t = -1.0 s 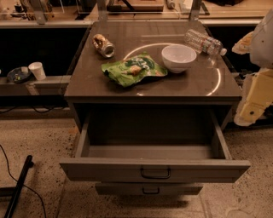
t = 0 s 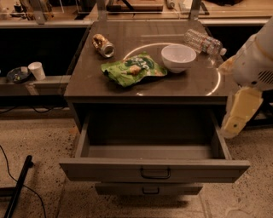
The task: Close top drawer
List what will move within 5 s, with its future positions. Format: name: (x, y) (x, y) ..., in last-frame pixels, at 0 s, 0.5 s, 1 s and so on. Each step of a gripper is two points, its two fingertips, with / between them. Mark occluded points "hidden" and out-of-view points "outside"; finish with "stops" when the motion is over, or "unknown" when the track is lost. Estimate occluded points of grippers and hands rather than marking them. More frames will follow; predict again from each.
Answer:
grey top drawer: (154, 146) (154, 146) (154, 146) (154, 146) (154, 146) (154, 146) (154, 146) (154, 145) (154, 144) (153, 140) (153, 130)
robot gripper with yellow fingers: (218, 69)/(226, 136) (205, 111)/(212, 163) (199, 146)/(202, 176) (196, 169)/(197, 177) (190, 179)/(191, 184) (184, 182)/(185, 186) (181, 177)/(182, 182) (180, 176)/(180, 180) (179, 175)/(180, 179) (182, 163)/(178, 195) (187, 146)/(180, 207)

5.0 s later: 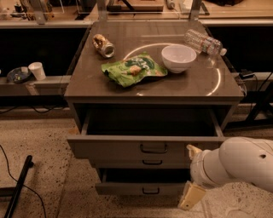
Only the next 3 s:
grey top drawer: (153, 130) (153, 129) (153, 131) (153, 131) (152, 128) (152, 125) (152, 122)
robot gripper with yellow fingers: (187, 146)/(180, 207) (184, 148)/(179, 202) (182, 154)/(179, 179) (180, 156)/(180, 161) (177, 151)/(178, 155) (175, 145)/(175, 153) (174, 138)/(171, 158)

